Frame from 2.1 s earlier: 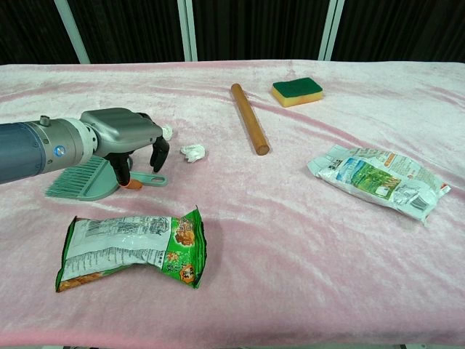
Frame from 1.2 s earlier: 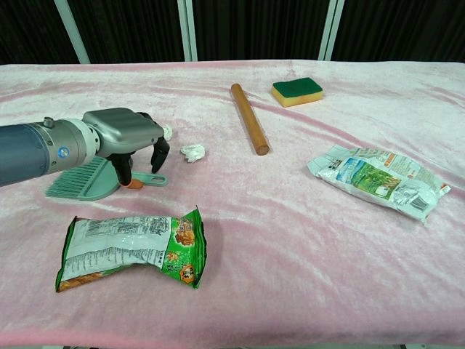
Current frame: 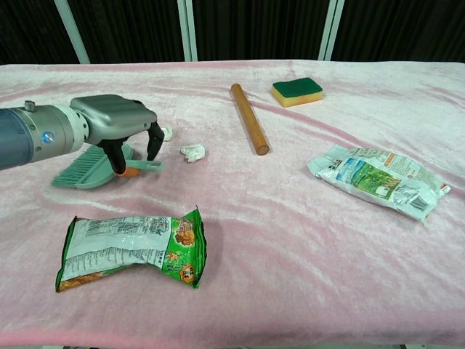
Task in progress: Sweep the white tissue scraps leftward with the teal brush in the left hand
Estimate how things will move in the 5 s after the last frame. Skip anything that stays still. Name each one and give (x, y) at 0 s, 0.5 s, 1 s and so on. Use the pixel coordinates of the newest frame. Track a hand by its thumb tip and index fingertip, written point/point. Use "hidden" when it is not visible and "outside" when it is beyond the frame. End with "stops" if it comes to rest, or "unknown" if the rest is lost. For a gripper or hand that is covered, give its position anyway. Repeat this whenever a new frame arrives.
teal hand brush: (101, 166) (105, 131) (107, 100) (115, 86) (141, 97) (152, 105) (167, 111) (187, 116) (211, 111) (209, 85) (170, 83)
small white tissue ball: (166, 133) (166, 133) (166, 133) (166, 133) (166, 133) (166, 133) (169, 134) (180, 136) (201, 138) (215, 139) (214, 140)
larger white tissue scrap: (193, 153) (193, 153) (193, 153) (193, 153) (193, 153) (193, 153) (193, 153) (194, 153) (198, 153) (210, 156) (211, 158)
five-fingered robot hand: (138, 172)/(150, 159) (111, 111)/(121, 96) (89, 66)/(94, 49) (97, 52)/(101, 35) (132, 65)/(138, 50) (160, 78)/(165, 65) (182, 91)/(187, 77) (203, 97)/(211, 82) (223, 88)/(231, 73) (197, 50)/(203, 34) (155, 48)/(160, 33)

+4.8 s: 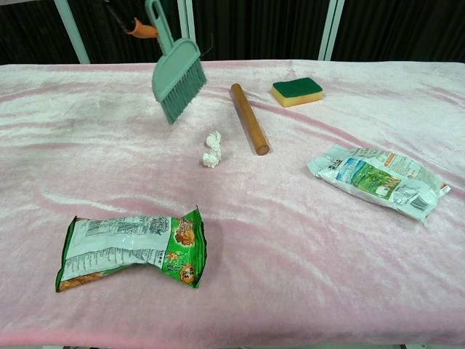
teal hand brush: (177, 71) (160, 101) (179, 111) (214, 115) (229, 104) (256, 89) (267, 100) (250, 125) (239, 136) (232, 140) (220, 133)
larger white tissue scrap: (211, 158) (211, 158) (211, 158) (211, 158) (221, 161) (228, 164) (228, 164) (228, 164) (228, 164) hidden hidden
five-fingered robot hand: (157, 33)/(162, 16) (151, 72)/(157, 58) (185, 88)/(192, 74) (221, 90)/(228, 75) (229, 71)/(234, 55) (245, 41)/(249, 23) (258, 52)/(260, 32) (242, 81)/(242, 63) (230, 92)/(230, 75) (218, 97)/(219, 81) (192, 96)/(195, 82)

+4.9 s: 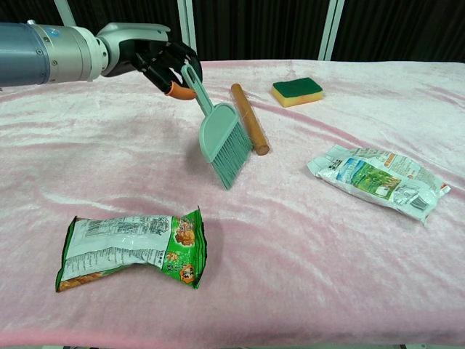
teal hand brush: (221, 134) (215, 132) (177, 128) (147, 109) (179, 94) (209, 91) (219, 127) (196, 133) (157, 122) (137, 97) (114, 75)
small white tissue ball: hidden hidden hidden (184, 134) (179, 135) (174, 137) (174, 137) (174, 137) hidden hidden (153, 132)
larger white tissue scrap: hidden (235, 156) (214, 147) (214, 142) (214, 142) (214, 142) hidden hidden (191, 130) (177, 124) (181, 124)
five-fingered robot hand: (195, 95)/(198, 81) (179, 100)/(182, 87) (134, 100)/(138, 88) (116, 73)/(118, 58) (161, 54)/(162, 37) (200, 48)/(201, 30) (203, 85)/(205, 70) (163, 98)/(166, 85) (118, 92)/(120, 78) (106, 61)/(107, 45) (87, 38)/(88, 20)

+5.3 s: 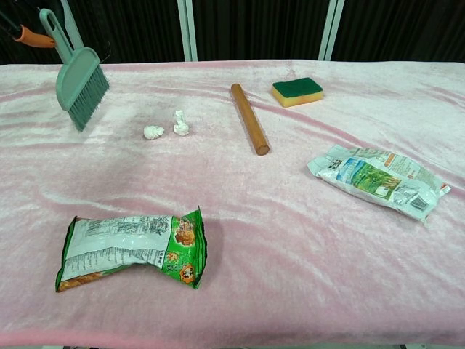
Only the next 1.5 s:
teal hand brush: (79, 77) (71, 109) (98, 125) (115, 139)
five-fingered robot hand: (54, 43)/(58, 25) (65, 79)/(71, 63) (79, 102)/(94, 80) (67, 89)/(84, 43)

